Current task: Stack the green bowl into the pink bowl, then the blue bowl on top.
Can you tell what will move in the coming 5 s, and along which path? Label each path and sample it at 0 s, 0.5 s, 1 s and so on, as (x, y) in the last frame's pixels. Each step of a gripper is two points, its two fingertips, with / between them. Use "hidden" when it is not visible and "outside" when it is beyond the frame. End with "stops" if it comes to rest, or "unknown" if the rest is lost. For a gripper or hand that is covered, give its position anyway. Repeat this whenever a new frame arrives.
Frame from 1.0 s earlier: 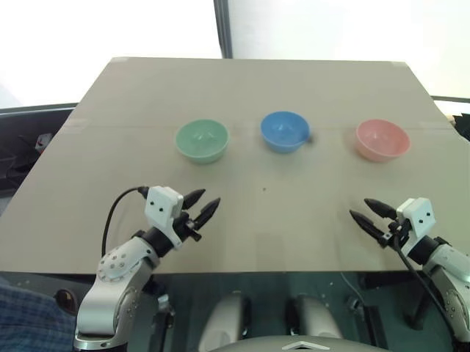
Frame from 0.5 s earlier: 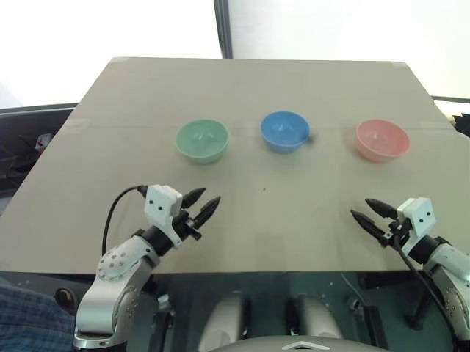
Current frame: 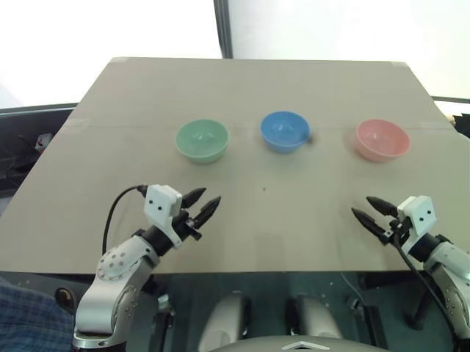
pink bowl: (383, 140) (383, 140) (383, 140) (383, 140) (386, 137) (337, 161) (269, 191) (274, 190) stops
left gripper: (206, 188)/(221, 196) (228, 182)/(240, 192) (244, 170)/(264, 194) (249, 166)/(268, 194) (248, 163)/(268, 190) (239, 169)/(259, 196) (216, 176)/(236, 200) (211, 166)/(235, 191) (190, 145)/(214, 171) (187, 145)/(201, 169) (207, 146)/(221, 164)
right gripper: (366, 197)/(351, 208) (372, 173)/(357, 185) (379, 131)/(355, 153) (369, 142)/(354, 163) (365, 145)/(361, 153) (333, 178)/(328, 186) (269, 196)/(272, 217) (297, 161)/(292, 194) (339, 120)/(328, 148) (347, 121)/(334, 153) (345, 119)/(330, 151)

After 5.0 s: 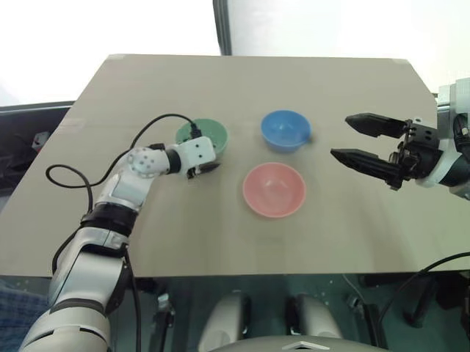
pink bowl: (274, 190) (274, 190) (272, 190) (272, 190) (270, 190) (269, 190) (269, 190) (264, 190) (265, 190) (266, 190) (271, 191)
green bowl: (202, 141) (210, 127) (280, 166) (272, 184) (271, 184) (269, 185) (269, 185) (264, 185) (266, 186) (267, 186) (272, 187)
blue bowl: (284, 132) (284, 132) (284, 132) (284, 132) (282, 132) (281, 131) (278, 131) (289, 127) (283, 113) (274, 151) (273, 181)
left gripper: (207, 146)/(221, 164) (219, 145)/(224, 152) (272, 198)/(269, 203) (273, 199)/(261, 217) (216, 165)/(216, 180) (158, 131)/(170, 142) (144, 136)/(158, 146) (150, 147)/(163, 157) (167, 147)/(178, 158) (181, 151)/(191, 164) (192, 161)/(201, 174)
right gripper: (345, 119)/(330, 151) (347, 119)/(331, 150) (344, 121)/(329, 152) (344, 124)/(328, 155) (320, 120)/(307, 149) (296, 116)/(285, 142) (281, 134)/(276, 158) (281, 141)/(278, 148) (281, 137)/(278, 144) (290, 151)/(287, 167) (308, 161)/(305, 183)

